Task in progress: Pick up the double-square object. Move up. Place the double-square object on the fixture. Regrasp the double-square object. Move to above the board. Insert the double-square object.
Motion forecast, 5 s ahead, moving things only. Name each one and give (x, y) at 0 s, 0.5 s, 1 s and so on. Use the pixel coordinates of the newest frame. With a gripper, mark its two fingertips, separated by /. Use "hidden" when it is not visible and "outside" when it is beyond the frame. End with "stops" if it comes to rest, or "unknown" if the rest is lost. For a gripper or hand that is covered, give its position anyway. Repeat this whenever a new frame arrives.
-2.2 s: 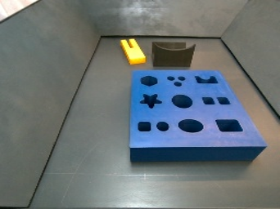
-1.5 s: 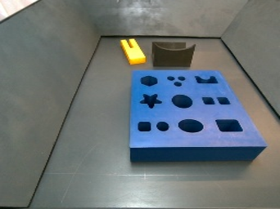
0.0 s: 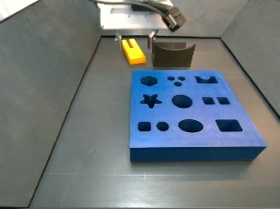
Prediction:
yellow double-square peg: (133, 51) (132, 52) (131, 52) (130, 51) (129, 49) (127, 47) (127, 36) (128, 25) (128, 12) (131, 1) (141, 1)
gripper: (148, 49)/(123, 50) (144, 57)/(120, 60) (137, 59)/(127, 60) (136, 58)/(126, 59) (135, 58)/(124, 59) (135, 54)/(124, 55) (135, 43)/(124, 44) (135, 31)/(124, 32) (135, 17)/(123, 17) (138, 3)/(125, 3) (150, 4)/(136, 4)

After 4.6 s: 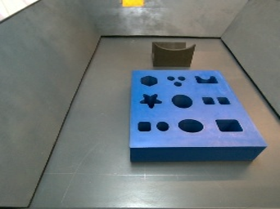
yellow double-square peg: (132, 1) (143, 1) (153, 1) (161, 3) (165, 7) (169, 10) (172, 16) (173, 24) (175, 32) (174, 40) (173, 45)
gripper: (140, 3)/(127, 4) (152, 4)/(138, 4) (163, 5)/(149, 5) (171, 7)/(157, 8) (177, 9)/(162, 10) (181, 9)/(167, 9) (185, 9)/(170, 8) (187, 11)/(172, 11) (185, 29)/(171, 29) (183, 42)/(170, 42) (192, 38)/(163, 38)

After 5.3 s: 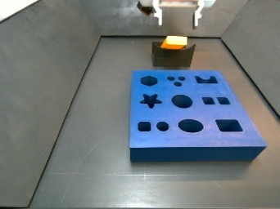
gripper: (195, 27)/(164, 27) (200, 6)/(167, 5) outside outside outside outside outside outside outside (198, 13)/(167, 13) (195, 30)/(166, 31)

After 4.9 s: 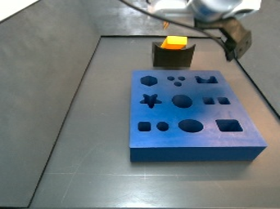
yellow double-square peg: (173, 45) (173, 45) (182, 39) (195, 20) (180, 14) (164, 8) (150, 4) (140, 5) (152, 8) (168, 10) (181, 15)
gripper: (195, 27)/(166, 28) (192, 42)/(164, 42) (191, 36)/(178, 37) (205, 15)/(190, 17) outside outside outside outside outside outside outside

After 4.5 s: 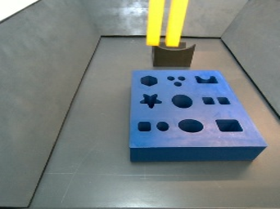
yellow double-square peg: (168, 10) (181, 15) (195, 20) (207, 28) (217, 40) (227, 46) (229, 47) (227, 56) (228, 63) (233, 64) (235, 65)
gripper: outside outside outside (224, 0)/(200, 1) (231, 20)/(209, 22) (242, 29)/(220, 31) (244, 28)/(222, 30) (236, 44)/(215, 46) (241, 48)/(220, 49) (247, 49)/(225, 51) (249, 48)/(227, 50)

